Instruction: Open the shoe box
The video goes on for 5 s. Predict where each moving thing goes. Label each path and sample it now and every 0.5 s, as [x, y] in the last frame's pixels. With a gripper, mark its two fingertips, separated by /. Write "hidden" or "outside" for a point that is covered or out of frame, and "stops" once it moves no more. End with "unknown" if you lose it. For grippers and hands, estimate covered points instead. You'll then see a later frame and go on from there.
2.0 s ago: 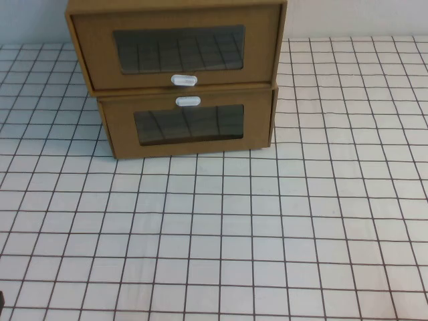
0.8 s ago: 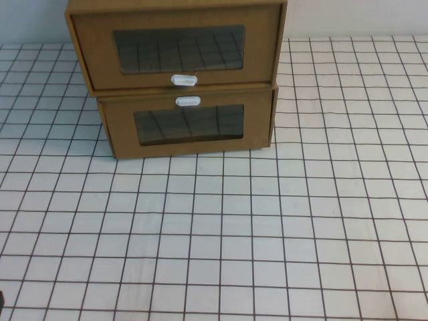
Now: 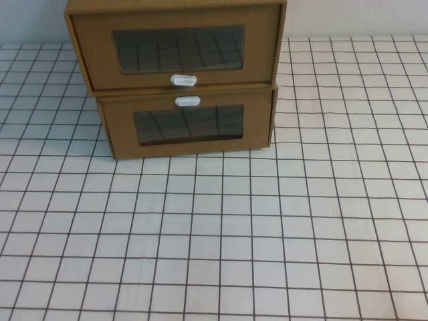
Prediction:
brown cardboard shoe box drawer with window: [179, 48] [179, 48] [179, 48] [179, 48] [179, 48] [179, 48] [179, 49] [179, 49] [181, 57] stops
left gripper: outside [1, 239]/[9, 247] outside outside outside outside outside outside [119, 5]/[127, 5] stops
right gripper: outside outside outside outside outside outside outside [274, 152]/[276, 159] [203, 132]/[202, 139] [183, 97]/[174, 135] [186, 86]/[179, 124]

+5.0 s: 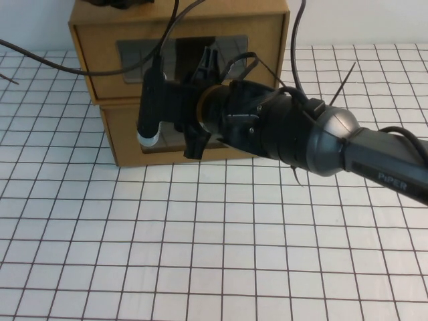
brown cardboard shoe box drawer with window: [181, 57] [181, 56] [181, 56] [181, 56] [182, 66] [183, 92] stops
left gripper: [119, 6]/[127, 6] [119, 6]/[127, 6] [119, 6]/[127, 6] [119, 5]/[127, 5] [117, 2]/[125, 2] [116, 1]/[124, 1] [116, 1]/[124, 1] outside outside outside [10, 267]/[22, 271]
right gripper: [186, 86]/[179, 124] [186, 83]/[181, 115] [186, 81]/[183, 106] [186, 83]/[186, 94] [188, 109]/[187, 119] [192, 185]/[191, 196] [233, 184]/[231, 196] [294, 177]/[291, 189] outside outside outside

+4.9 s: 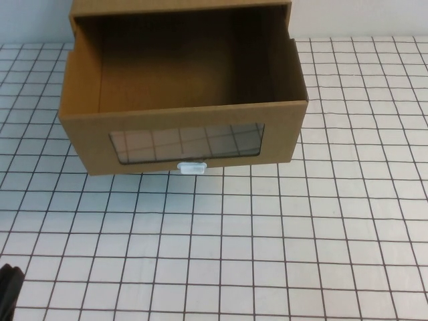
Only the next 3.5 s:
left gripper: [7, 265]/[19, 270] [20, 274]/[32, 278] [23, 276]/[34, 280] [23, 276]/[34, 280] [23, 276]/[34, 280] [23, 276]/[34, 280] [20, 274]/[32, 278] outside

